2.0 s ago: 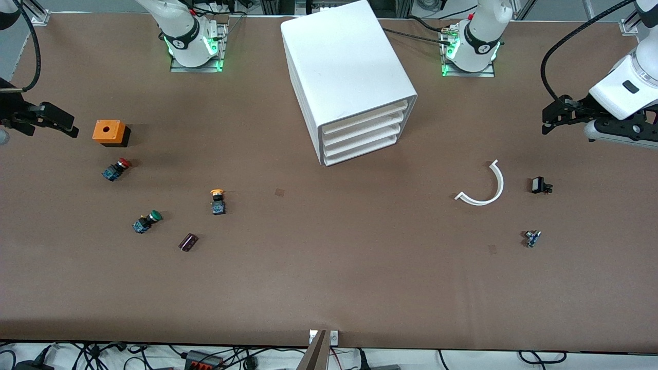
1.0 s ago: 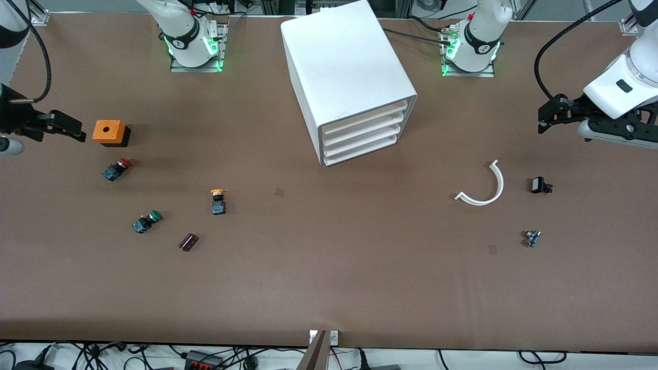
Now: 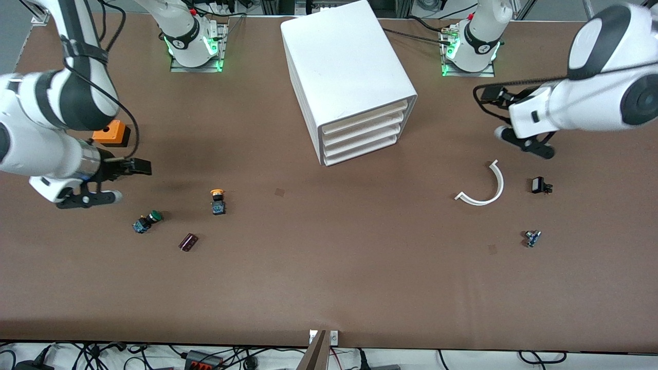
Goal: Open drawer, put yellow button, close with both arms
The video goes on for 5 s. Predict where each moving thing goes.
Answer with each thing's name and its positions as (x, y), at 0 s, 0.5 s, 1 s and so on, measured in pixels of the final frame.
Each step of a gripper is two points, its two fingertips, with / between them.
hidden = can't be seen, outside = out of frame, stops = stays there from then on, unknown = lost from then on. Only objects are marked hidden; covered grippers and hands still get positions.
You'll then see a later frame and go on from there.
yellow push button: (218, 201) (218, 201) (218, 201) (218, 201) (218, 201) (215, 202) (209, 206) hidden (298, 182) (323, 170) (351, 156)
white cabinet drawer: (356, 84) (356, 84) (356, 84) (356, 84) (356, 84) (357, 88) (363, 112) (368, 124) (373, 133) stops
robot's left gripper: (483, 100)/(513, 114) (435, 119)/(450, 135) (403, 129)/(405, 145) (388, 116)/(388, 130) (379, 111)/(379, 118) (379, 113)/(378, 116) (385, 134)/(385, 137) (390, 151)/(389, 154) (401, 162)/(400, 171) (421, 166)/(431, 177) (449, 177)/(475, 181)
robot's right gripper: (115, 175)/(147, 172) (150, 188)/(180, 183) (176, 201)/(204, 193) (194, 204)/(220, 197) (200, 205)/(225, 198) (208, 203)/(220, 200) (201, 206)/(213, 203) (207, 208)/(221, 203) (279, 186)/(294, 180) (341, 157)/(356, 152) (358, 149)/(372, 144)

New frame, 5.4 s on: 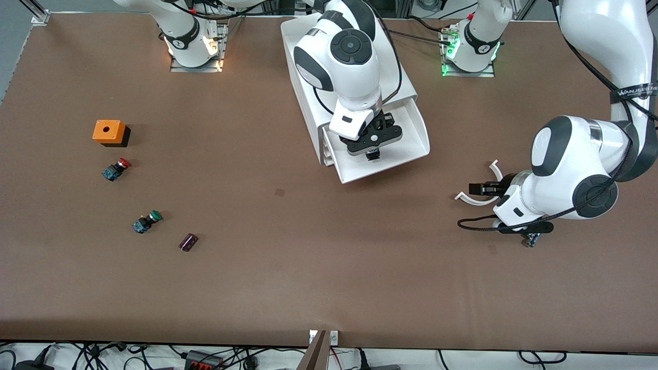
yellow push button: (371, 146) (373, 147) (374, 147) (374, 147) (374, 147) (370, 137) (365, 125) (362, 116) hidden hidden hidden
white cabinet drawer: (373, 135) (373, 135) (373, 135) (373, 135) (373, 135) (369, 125) (365, 114) (360, 100) (356, 86) stops
robot's left gripper: (473, 188)/(505, 187) (474, 196)/(506, 194) (472, 197)/(503, 194) (428, 197)/(458, 191) (391, 190)/(421, 184) (371, 177)/(401, 171) (363, 158)/(393, 153) (356, 143)/(386, 140) (351, 132)/(382, 130) (351, 131)/(381, 129) (360, 140)/(390, 137)
robot's right gripper: (362, 148)/(375, 143) (360, 148)/(380, 141) (341, 148)/(375, 140) (249, 172)/(287, 171) (161, 203)/(200, 204) (103, 199)/(142, 203) (44, 179)/(84, 186) (8, 153)/(50, 158) (9, 145)/(52, 149) (16, 140)/(59, 143) (21, 126)/(64, 129)

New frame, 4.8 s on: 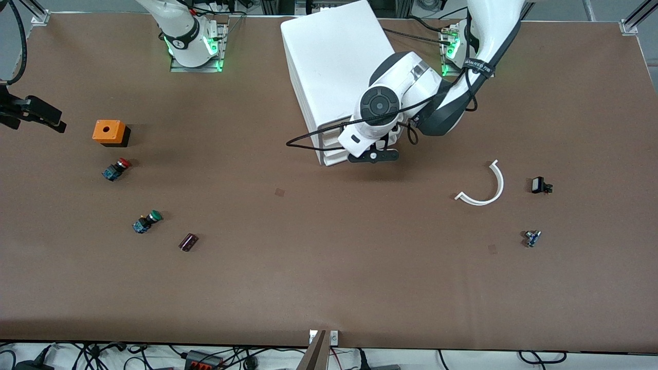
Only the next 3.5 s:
robot's left gripper: (352, 132)/(382, 130) (397, 161)/(430, 156) (487, 178)/(525, 177) (558, 152)/(602, 159) (551, 139)/(594, 148) (551, 134)/(593, 142) (546, 133)/(589, 142) (545, 132)/(587, 142)

